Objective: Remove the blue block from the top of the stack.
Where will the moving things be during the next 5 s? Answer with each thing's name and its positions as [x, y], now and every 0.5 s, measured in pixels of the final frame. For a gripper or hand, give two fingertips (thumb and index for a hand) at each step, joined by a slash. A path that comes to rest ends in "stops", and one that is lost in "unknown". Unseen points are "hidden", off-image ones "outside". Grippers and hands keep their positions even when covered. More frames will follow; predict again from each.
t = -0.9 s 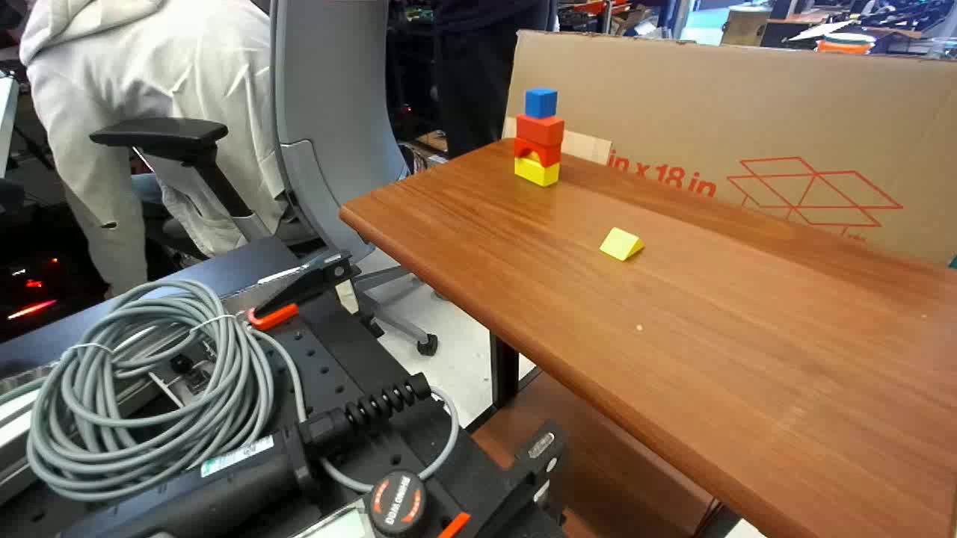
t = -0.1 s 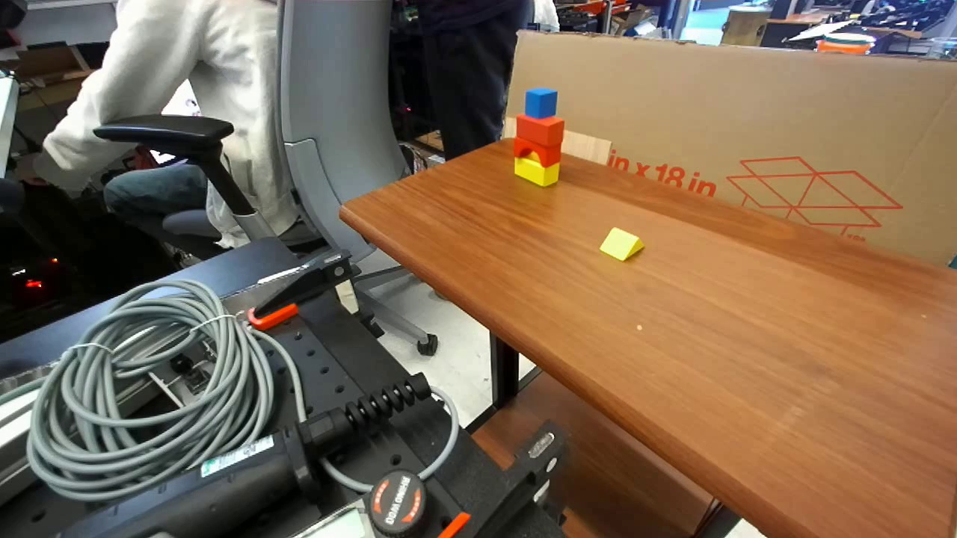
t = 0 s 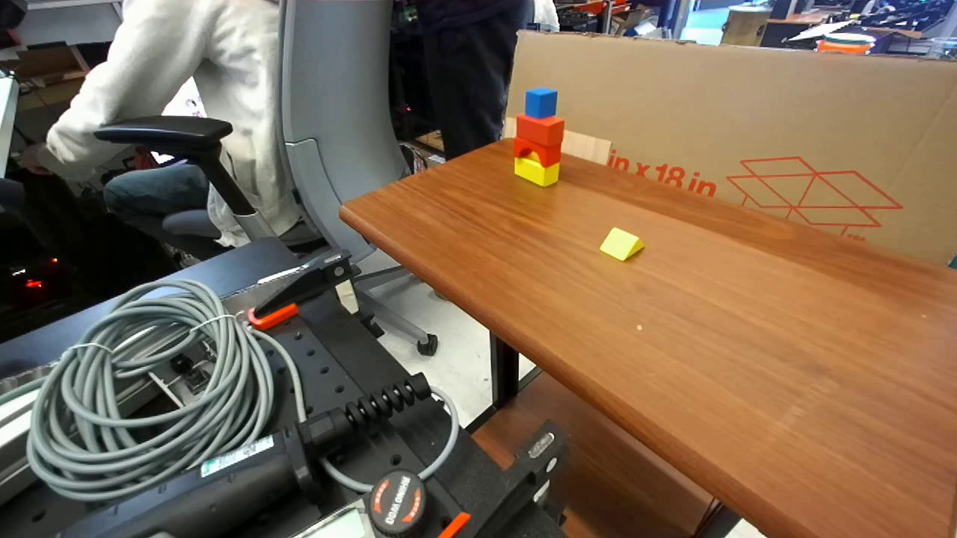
robot gripper: outside outside outside outside outside outside [519, 38]/[554, 57] [519, 65]/[550, 79] [519, 91]/[547, 100] [521, 101]/[543, 107] [509, 94]/[530, 101]
person's hand: outside [70, 77]/[57, 83] [38, 30]/[23, 28] [24, 11]/[8, 7] [24, 12]/[7, 7] [23, 13]/[7, 8] [22, 13]/[6, 9] [22, 12]/[6, 8] [22, 11]/[6, 8] [50, 16]/[52, 3] outside

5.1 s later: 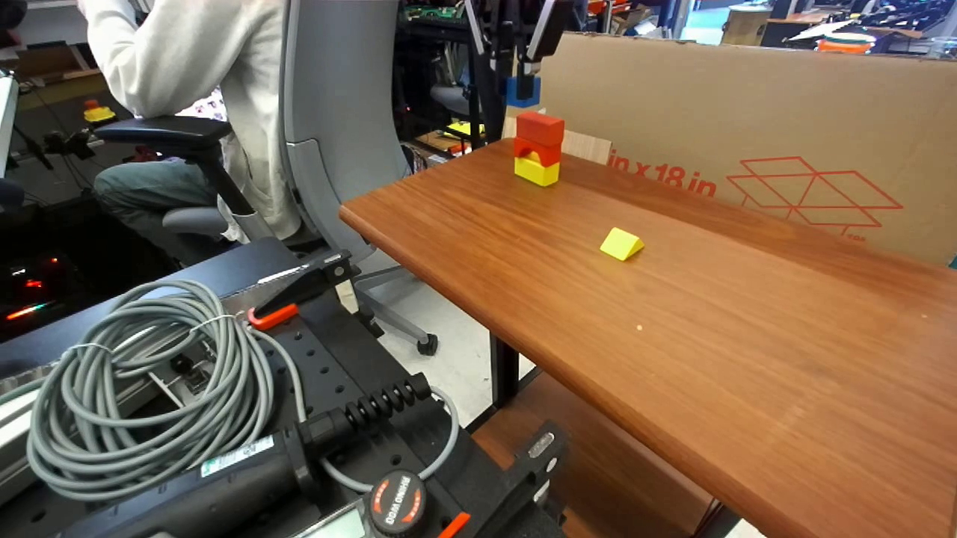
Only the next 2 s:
blue cube block: [523, 91] [523, 123] [529, 189] [530, 218] [528, 233]
robot gripper: [504, 91]/[525, 99] [500, 122]/[525, 131] [505, 189]/[531, 200] [508, 205]/[541, 222] [510, 201]/[553, 225]

